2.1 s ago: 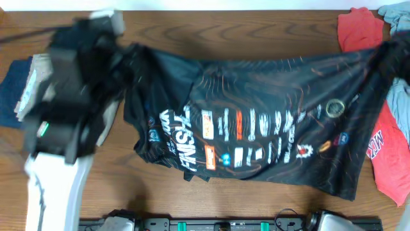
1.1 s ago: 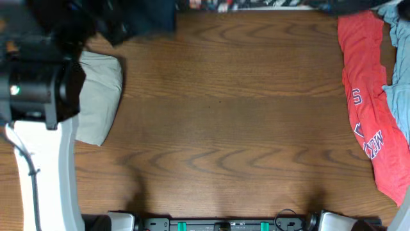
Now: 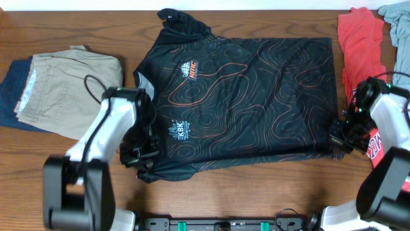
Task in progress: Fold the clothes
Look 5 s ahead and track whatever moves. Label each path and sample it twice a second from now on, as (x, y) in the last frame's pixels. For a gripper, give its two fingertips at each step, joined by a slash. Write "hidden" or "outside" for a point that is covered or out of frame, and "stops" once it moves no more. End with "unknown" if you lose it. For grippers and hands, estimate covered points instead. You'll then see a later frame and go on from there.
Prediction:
black patterned jersey: (236, 100) (236, 94) (236, 90) (236, 88) stops
robot's left gripper: (155, 165)/(156, 165) (154, 151)/(155, 151) (156, 113)/(157, 113) (160, 98)/(160, 98) (150, 93)/(168, 87) (149, 118)/(168, 111) (149, 120)/(168, 113) (149, 120)/(168, 113) (149, 120)/(168, 113) (149, 123)/(168, 115) (147, 131)/(166, 123)
robot's right gripper: (333, 153)/(333, 153) (344, 140)/(344, 140) (347, 124)/(347, 124) (343, 108)/(343, 108) (332, 96)/(346, 104) (327, 108)/(335, 113) (325, 105)/(325, 105) (336, 92)/(336, 92) (334, 93)/(346, 102) (334, 107)/(339, 110) (322, 128)/(327, 131)

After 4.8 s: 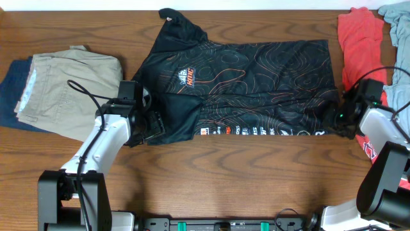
robot's left gripper: (147, 130)/(166, 123) (153, 136)/(161, 132) (172, 98)/(172, 98) (146, 94)/(167, 86) (134, 117)/(157, 108) (133, 121)/(155, 111) (136, 124)/(154, 117) (136, 130)/(153, 124) (136, 136)/(152, 130) stops
robot's right gripper: (324, 122)/(329, 125) (322, 128)/(327, 131) (322, 127)/(327, 131) (321, 126)/(329, 131) (328, 116)/(341, 124) (336, 124)/(349, 132) (332, 126)/(344, 135) (334, 138)/(334, 138) (336, 141)/(336, 141) (328, 128)/(338, 136) (331, 126)/(338, 132)

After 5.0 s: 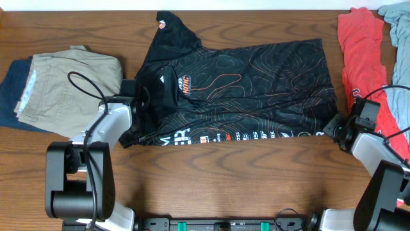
black patterned jersey: (232, 90) (231, 95) (236, 117) (240, 130) stops
robot's left gripper: (136, 136)/(152, 129) (137, 142)/(150, 137) (139, 172)/(140, 172) (128, 170)/(149, 162) (150, 134)/(168, 126) (166, 137)/(181, 130) (179, 138)/(179, 138) (182, 156)/(183, 156) (174, 137)/(181, 133) (160, 115)/(175, 110) (168, 117)/(183, 113)
robot's right gripper: (331, 126)/(338, 132) (335, 140)/(335, 140) (349, 182)/(349, 182) (353, 151)/(362, 162) (334, 144)/(341, 150) (321, 150)/(326, 155) (322, 150)/(328, 155) (325, 152)/(331, 157) stops

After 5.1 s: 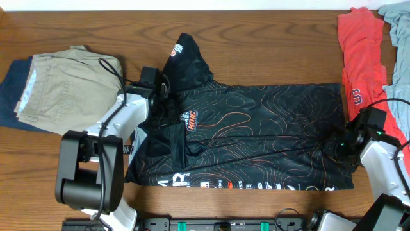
black patterned jersey: (240, 130) (240, 130) (240, 130) (240, 130) (240, 130) (240, 130) (240, 131) (241, 133) (242, 137) (243, 140) (244, 142)
robot's left gripper: (169, 118)/(183, 114) (178, 119)/(182, 119) (172, 125)/(173, 125) (145, 148)/(146, 148) (134, 165)/(149, 160) (140, 145)/(158, 138) (143, 153)/(160, 146) (150, 168)/(167, 160) (151, 176)/(169, 168) (155, 103)/(179, 98) (163, 66)/(185, 66)
robot's right gripper: (325, 153)/(331, 157) (325, 153)/(331, 157) (325, 153)/(331, 157) (325, 153)/(331, 157) (324, 153)/(331, 158) (335, 135)/(345, 143) (328, 150)/(338, 157) (332, 169)/(341, 178) (336, 175)/(345, 186) (331, 133)/(346, 148) (306, 131)/(325, 141)

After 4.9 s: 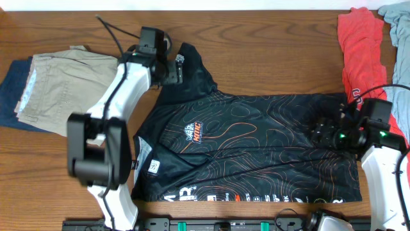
black patterned jersey: (244, 142) (244, 142) (244, 142) (244, 142) (244, 143) (244, 143) (243, 144) (243, 144) (243, 144) (243, 144) (243, 155)
robot's left gripper: (163, 69)/(185, 68) (164, 68)/(185, 67) (189, 70)/(199, 71) (193, 73)/(194, 73) (189, 79)/(190, 79) (189, 81)/(189, 81) (178, 73)/(178, 73) (177, 74)/(178, 74) (177, 74)/(178, 74) (177, 80)/(178, 80) (169, 104)/(170, 104)
robot's right gripper: (309, 130)/(328, 141) (305, 130)/(325, 140) (306, 129)/(326, 139) (310, 128)/(330, 137) (315, 110)/(334, 119) (326, 83)/(343, 90) (327, 93)/(344, 101) (332, 89)/(347, 97) (338, 93)/(338, 93) (337, 99)/(337, 99) (345, 123)/(345, 123)

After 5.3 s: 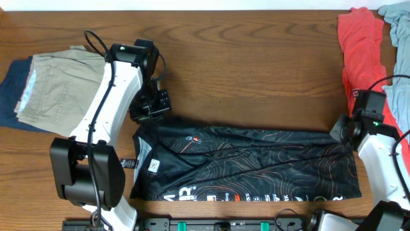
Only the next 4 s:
robot's left gripper: (166, 119)/(166, 119) (163, 141)/(163, 141) (163, 156)/(164, 156) (171, 176)/(172, 176) (155, 170)/(175, 167) (158, 159)/(179, 155) (164, 165)/(185, 159) (166, 168)/(186, 160) (167, 167)/(187, 158)
robot's right gripper: (348, 135)/(348, 135) (353, 148)/(353, 148) (357, 155)/(357, 155) (359, 157)/(359, 157) (355, 154)/(363, 161) (347, 151)/(367, 167) (341, 146)/(362, 160) (337, 153)/(350, 161) (336, 163)/(336, 163)

